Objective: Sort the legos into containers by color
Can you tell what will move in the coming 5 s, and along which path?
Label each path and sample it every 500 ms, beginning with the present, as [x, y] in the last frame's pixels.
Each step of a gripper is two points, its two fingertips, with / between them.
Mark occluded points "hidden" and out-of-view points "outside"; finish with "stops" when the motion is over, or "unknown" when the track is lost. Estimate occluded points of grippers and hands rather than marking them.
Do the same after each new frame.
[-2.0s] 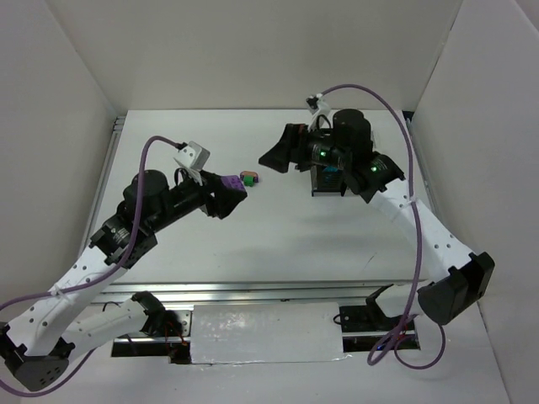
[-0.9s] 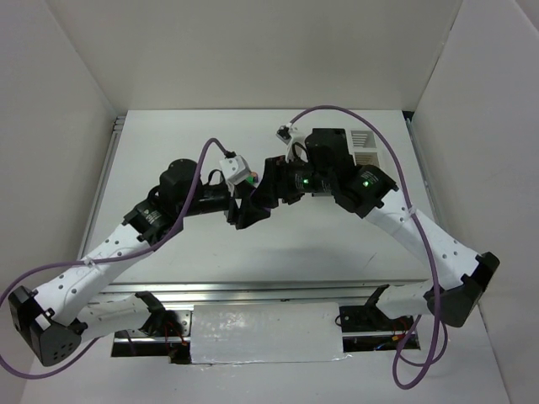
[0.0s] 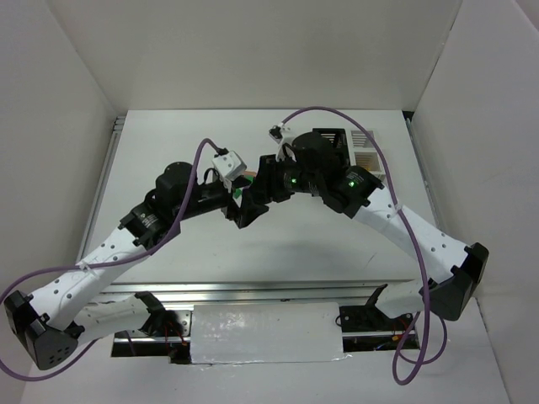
purple lego brick: hidden [275, 189] [320, 157] hidden hidden hidden hidden hidden hidden hidden hidden
robot's left gripper: [249, 181]/[267, 205] [233, 168]/[257, 187] [201, 166]/[232, 170] [186, 211]/[216, 216] [188, 211]/[219, 217] [189, 211]/[219, 217] [177, 208]/[208, 210] [162, 207]/[194, 204] [167, 206]/[199, 204] stops
robot's right gripper: [245, 196]/[254, 193] [269, 184]/[278, 184] [330, 138]/[341, 140] [361, 112]/[372, 115] [367, 117]/[378, 121] [363, 120]/[379, 126] [332, 116]/[358, 121] [246, 170]/[263, 152] [250, 182]/[263, 164] [248, 186]/[259, 168] [248, 184]/[254, 174]

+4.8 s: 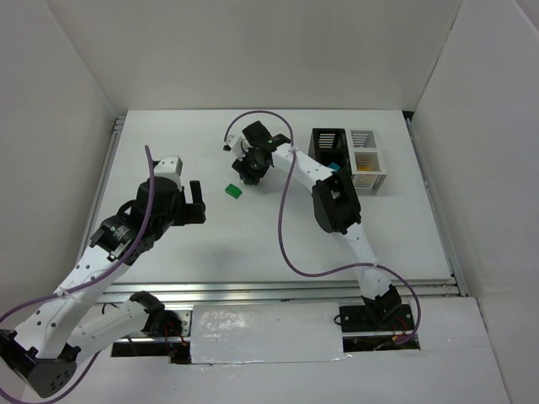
purple and brown lego piece: hidden hidden [256, 156] [251, 177] [251, 174] [252, 180] [251, 201] [252, 215] [254, 216] [267, 201] [278, 187]
small green lego brick: hidden hidden [255, 161] [247, 184] hidden hidden [244, 215] [245, 220] [247, 221] [250, 215] [251, 215]
robot's left gripper: [172, 205]/[203, 205] [171, 205]/[202, 204] [204, 185]/[228, 184] [234, 172]/[249, 170] [247, 177]/[257, 178] [251, 177]/[258, 179] [248, 192]/[250, 203] [254, 214]/[252, 228] [256, 215]/[254, 228] [257, 207]/[256, 220] [256, 205]/[256, 217]
robot's right gripper: [249, 184]/[255, 174] [253, 187]/[260, 177] [256, 168]/[268, 159] [245, 191]/[256, 180] [244, 186]/[257, 176] [234, 200]/[256, 178] [269, 212]/[272, 183] [263, 217]/[259, 194] [252, 221]/[251, 213] [259, 213]/[259, 201] [277, 186]/[280, 175]

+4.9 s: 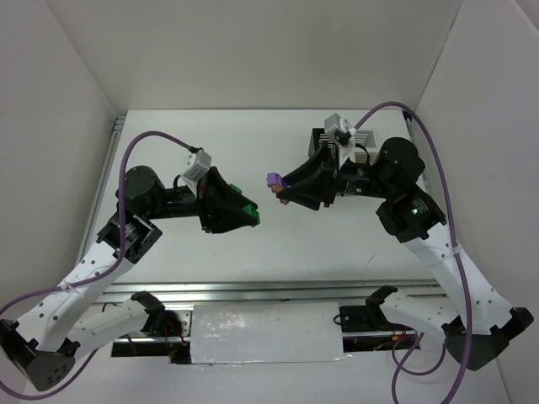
purple and brown lego piece: [278, 187] hidden hidden hidden hidden hidden hidden hidden hidden hidden [309, 141]
small green lego brick: [251, 215] hidden hidden [189, 213] stops
robot's left gripper: [256, 207]/[256, 219] [235, 185]/[242, 194] [190, 209]/[202, 213] stops
robot's right gripper: [278, 191]/[280, 180] [303, 144]/[314, 142] [329, 130]/[339, 130] [325, 125]/[336, 126] [324, 126]/[334, 127] [321, 129]/[332, 129] [315, 139]/[326, 139] [320, 134]/[330, 134] [324, 136]/[334, 136] [325, 135]/[335, 136] [313, 141]/[323, 141]

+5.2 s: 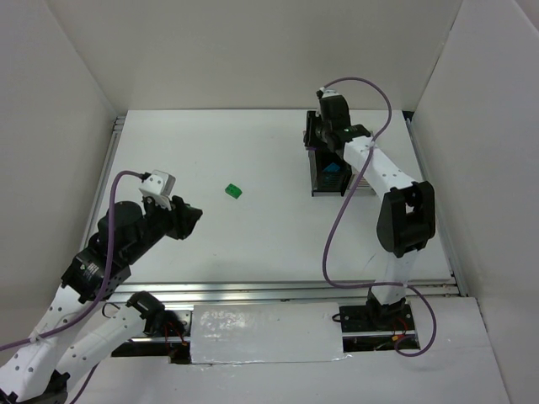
purple and brown lego piece: [309, 141] [299, 141] [297, 137] [302, 136] [364, 139] [370, 140] [368, 140] [367, 141] [372, 148] [362, 150] [353, 151]
robot's right gripper: [305, 140]/[315, 140] [295, 140]/[305, 140] [292, 137]/[301, 137] [297, 135]/[307, 135] [356, 125]/[366, 128] [369, 126]/[379, 128] [365, 131]/[375, 134] [364, 132]/[373, 135] [371, 140]/[381, 144] [364, 143]/[374, 147] [349, 144]/[358, 147]

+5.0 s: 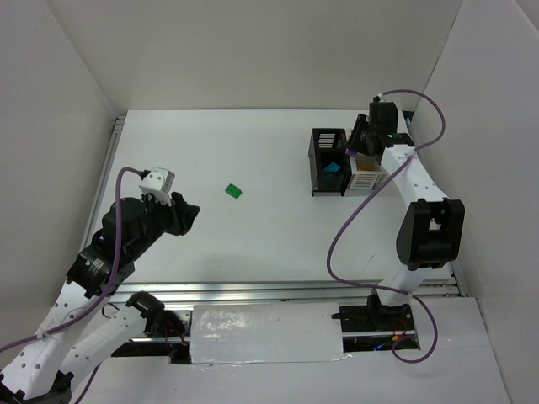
small green lego brick: hidden hidden hidden hidden hidden [225, 187] [245, 179] [250, 187] [250, 186] [249, 185] hidden
robot's left gripper: [187, 203]/[199, 206] [187, 203]/[199, 206] [184, 203]/[197, 206] [184, 203]/[197, 206] [184, 203]/[197, 206] [203, 196]/[214, 199] [245, 169]/[250, 172] [251, 178]/[254, 182] [252, 178]/[255, 182] [251, 176]/[253, 182] [243, 173]/[253, 182]
robot's right gripper: [349, 144]/[358, 147] [349, 143]/[358, 146] [360, 124]/[370, 127] [360, 131]/[369, 133] [355, 131]/[373, 135] [323, 121]/[346, 123] [267, 194]/[264, 187] [261, 195]/[257, 187] [251, 191]/[248, 185] [250, 189]/[247, 185] [247, 189]/[244, 184]

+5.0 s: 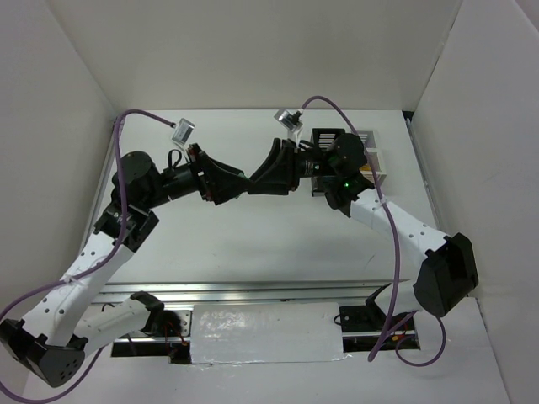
robot's left gripper: [243, 173]/[253, 182] [183, 156]/[209, 157] [165, 197]/[197, 194] [166, 198]/[198, 197] [167, 198]/[198, 197] [167, 198]/[198, 197] [166, 198]/[198, 197] [166, 198]/[198, 197] [167, 198]/[198, 197] [142, 202]/[175, 194] [144, 200]/[177, 192]
robot's right gripper: [247, 189]/[244, 184] [279, 154]/[286, 153] [339, 133]/[350, 135] [336, 134]/[346, 136] [334, 135]/[344, 136] [332, 135]/[342, 137] [330, 135]/[340, 136] [327, 139]/[337, 140] [319, 136]/[340, 137] [228, 178]/[250, 164] [228, 194]/[246, 180]

